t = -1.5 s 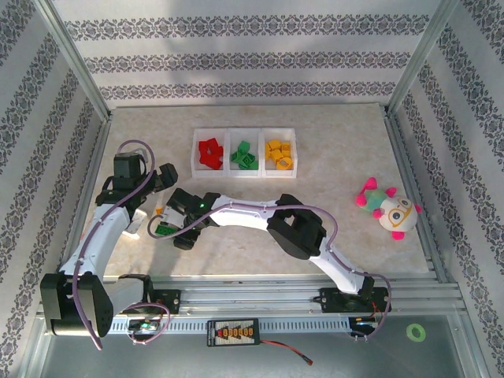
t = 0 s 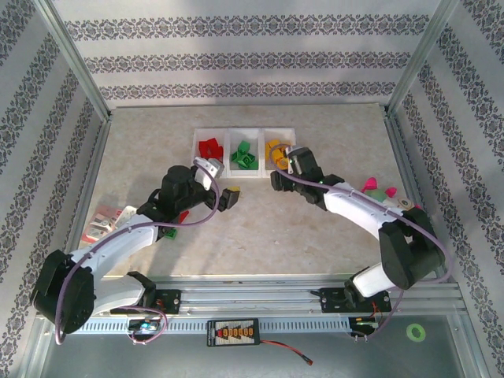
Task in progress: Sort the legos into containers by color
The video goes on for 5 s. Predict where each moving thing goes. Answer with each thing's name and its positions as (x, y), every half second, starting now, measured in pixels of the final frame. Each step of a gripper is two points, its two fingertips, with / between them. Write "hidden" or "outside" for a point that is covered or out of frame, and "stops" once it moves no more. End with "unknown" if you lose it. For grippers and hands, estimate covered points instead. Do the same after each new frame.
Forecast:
robot's left gripper: (217, 171)/(238, 189) (223, 175)/(243, 194) (215, 171)/(238, 188) (199, 174)/(225, 187) (163, 195)/(192, 193) (168, 217)/(189, 215) (172, 222)/(191, 220) (172, 221)/(193, 219) (174, 215)/(196, 215) (184, 213)/(195, 213) (186, 210)/(194, 210)
robot's right gripper: (276, 177)/(294, 174) (273, 144)/(291, 144) (267, 142)/(291, 142) (256, 144)/(282, 139) (236, 185)/(260, 172) (227, 189)/(250, 174) (227, 189)/(249, 174) (228, 190)/(250, 175) (230, 190)/(254, 176) (233, 189)/(257, 176) (235, 188)/(259, 176)

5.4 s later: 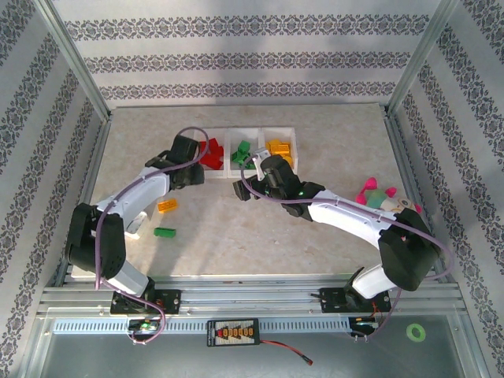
green lego brick: (165, 232) (165, 232) (165, 232) (165, 232) (165, 232) (165, 232) (165, 230) (188, 217) (239, 163) (242, 154) (243, 148)
robot's left gripper: (191, 176)/(198, 176) (207, 143)/(214, 143) (200, 143)/(224, 144) (167, 165)/(195, 162) (134, 184)/(160, 172) (131, 185)/(156, 172) (131, 187)/(156, 173) (136, 187)/(161, 174) (156, 189)/(183, 180) (160, 190)/(187, 182) (158, 192)/(184, 184)
robot's right gripper: (238, 182)/(263, 171) (242, 182)/(267, 172) (242, 180)/(267, 170) (216, 194)/(236, 177) (174, 225)/(187, 201) (161, 241)/(168, 219) (166, 234)/(168, 228) (188, 221)/(191, 216) (233, 170)/(238, 167) (237, 145)/(242, 144) (231, 150)/(253, 145)

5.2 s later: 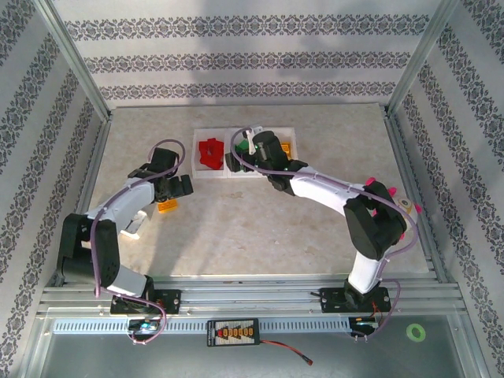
orange lego brick: (167, 206) (167, 206) (168, 206) (169, 205) (171, 199) hidden hidden (272, 144) (275, 149) (277, 154) (278, 155)
robot's left gripper: (159, 195)/(185, 188) (159, 203)/(185, 198) (162, 209)/(182, 205) (167, 208)/(177, 206) (169, 204)/(175, 203) (194, 174)/(200, 174) (247, 152)/(253, 153) (271, 137)/(277, 137) (275, 140)/(285, 142) (266, 126)/(290, 133) (220, 150)/(247, 162)
robot's right gripper: (230, 155)/(254, 148) (229, 169)/(253, 162) (228, 170)/(252, 162) (228, 169)/(251, 161) (228, 169)/(251, 161) (243, 168)/(268, 161) (280, 169)/(307, 165) (289, 172)/(317, 169) (291, 173)/(319, 171) (293, 172)/(321, 170) (304, 164)/(333, 164)

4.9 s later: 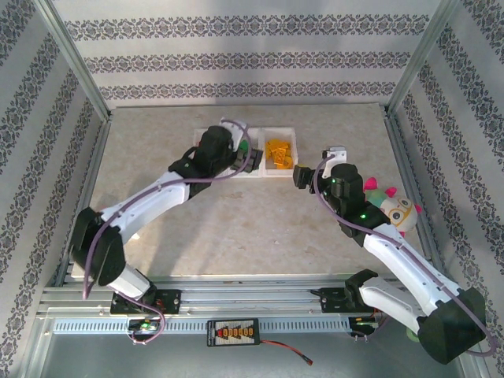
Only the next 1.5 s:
robot's left gripper: (231, 139)/(258, 151) (174, 171)/(202, 179) (140, 178)/(169, 178) (147, 182)/(174, 181)
robot's right gripper: (300, 166)/(328, 165) (320, 166)/(350, 167) (328, 172)/(357, 172) (327, 173)/(353, 173)

